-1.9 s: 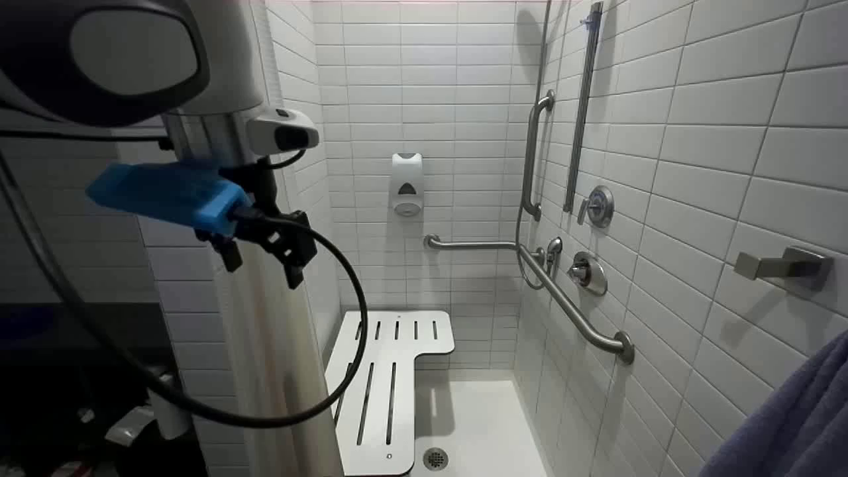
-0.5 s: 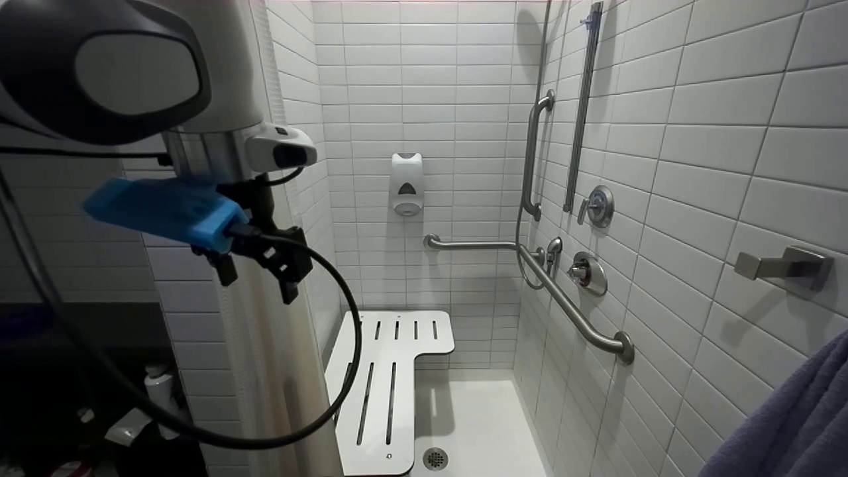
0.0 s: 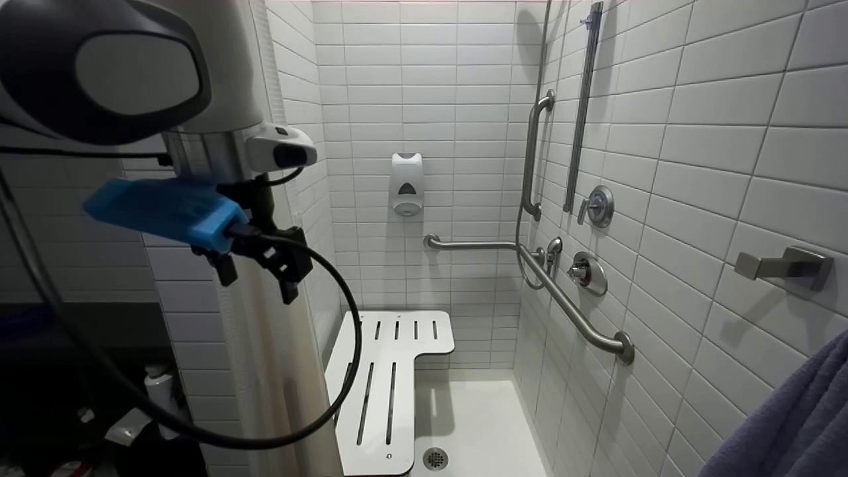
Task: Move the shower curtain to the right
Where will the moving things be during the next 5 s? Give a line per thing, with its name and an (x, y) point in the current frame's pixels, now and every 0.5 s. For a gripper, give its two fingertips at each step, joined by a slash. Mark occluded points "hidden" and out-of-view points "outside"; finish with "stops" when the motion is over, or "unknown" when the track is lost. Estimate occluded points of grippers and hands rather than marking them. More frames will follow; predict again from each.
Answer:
gripper: (290, 300)/(234, 285) (290, 300)/(234, 285) (290, 300)/(234, 285) (293, 295)/(237, 279) (295, 288)/(239, 273) (303, 283)/(245, 270) (334, 236)/(269, 240) (353, 173)/(284, 195) (345, 147)/(279, 169) (341, 147)/(275, 169) (336, 150)/(271, 174)

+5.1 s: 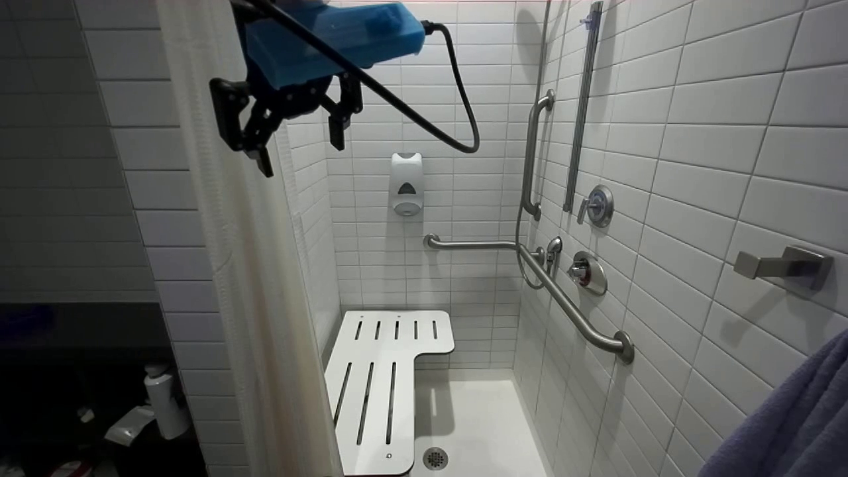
gripper: (336, 151)/(271, 175) (344, 157)/(278, 180) (347, 168)/(276, 188) (360, 169)/(290, 192) (379, 155)/(313, 182) (403, 138)/(344, 175) (406, 143)/(352, 184) (422, 150)/(368, 193) (434, 145)/(393, 192) (445, 129)/(414, 178) (445, 129)/(414, 178)

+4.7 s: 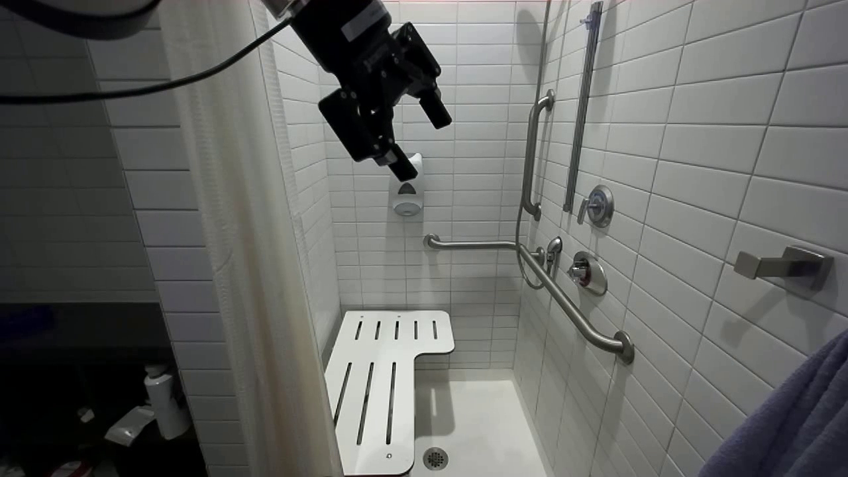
gripper: (445, 129)/(414, 178) (447, 128)/(416, 178) (476, 73)/(477, 114) (434, 38)/(457, 62) (385, 38)/(421, 53) (346, 49)/(386, 57) (319, 27)/(360, 38) (286, 10)/(321, 32) outside/(314, 29) outside/(297, 11) outside

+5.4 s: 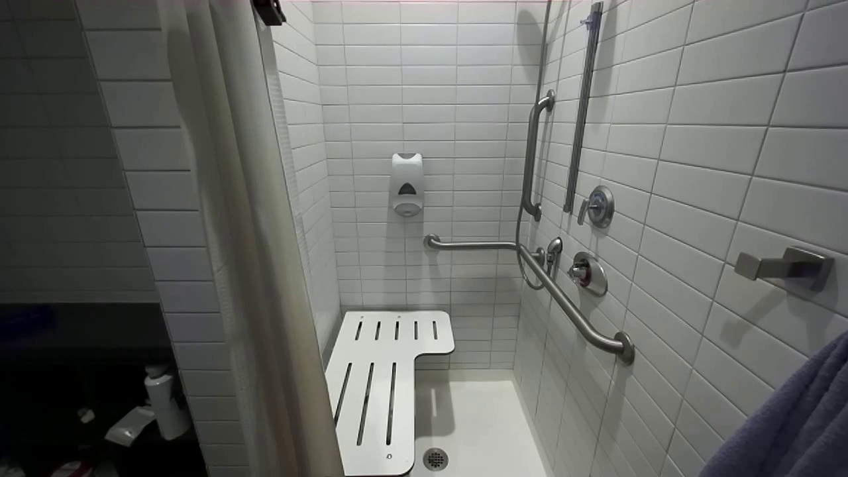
gripper: outside/(280, 17) outside/(280, 15) outside outside outside outside outside outside (294, 1)/(307, 48) (307, 5)/(319, 46) outside/(309, 36)

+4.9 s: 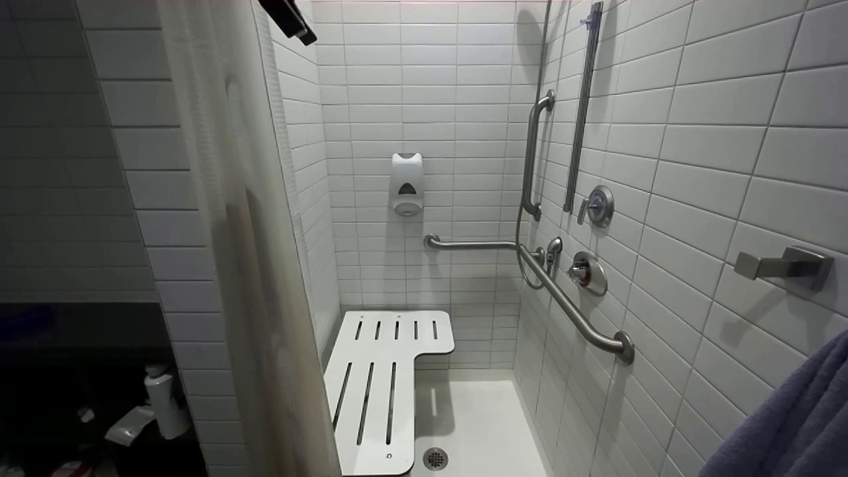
gripper: outside/(312, 40) outside/(279, 21) (274, 13)/(303, 52) (326, 22)/(356, 40) outside/(323, 5) outside outside outside/(359, 24) outside/(364, 31) outside/(413, 25) outside

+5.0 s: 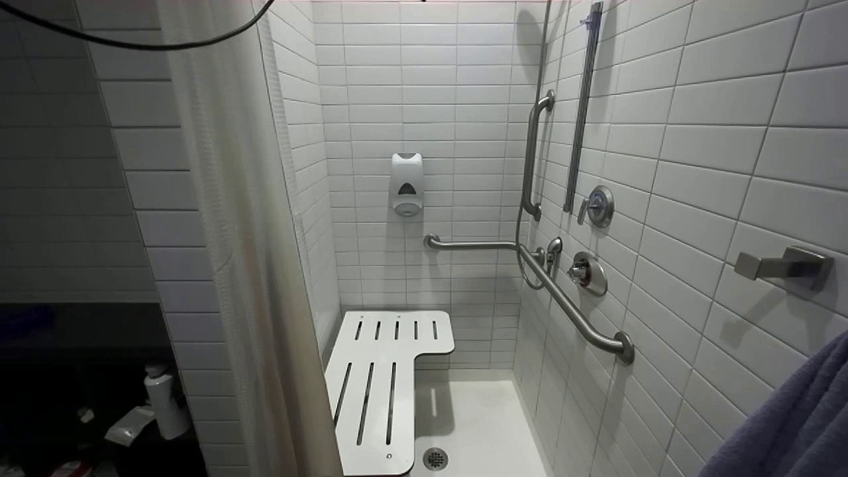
cream shower curtain: (254, 233) (254, 233) (254, 233) (252, 233) (246, 231) (240, 228) (238, 227) (241, 229) stops
gripper: outside (423, 2)/outside outside outside outside outside outside outside outside outside outside

